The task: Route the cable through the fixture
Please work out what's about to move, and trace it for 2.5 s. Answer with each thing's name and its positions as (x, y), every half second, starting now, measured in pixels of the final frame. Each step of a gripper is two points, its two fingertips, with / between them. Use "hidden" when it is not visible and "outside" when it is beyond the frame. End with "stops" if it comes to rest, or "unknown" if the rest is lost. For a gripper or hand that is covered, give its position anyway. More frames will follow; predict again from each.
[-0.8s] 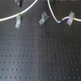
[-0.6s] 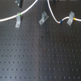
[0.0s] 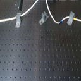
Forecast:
white cable with colored tape: (41, 13) (41, 14) (41, 15) (40, 16) (40, 16) (40, 17)
robot gripper: outside (43, 2)/(42, 1) (41, 7)/(41, 4) (40, 9)/(40, 7) (40, 11)/(40, 8) (39, 12)/(40, 9)

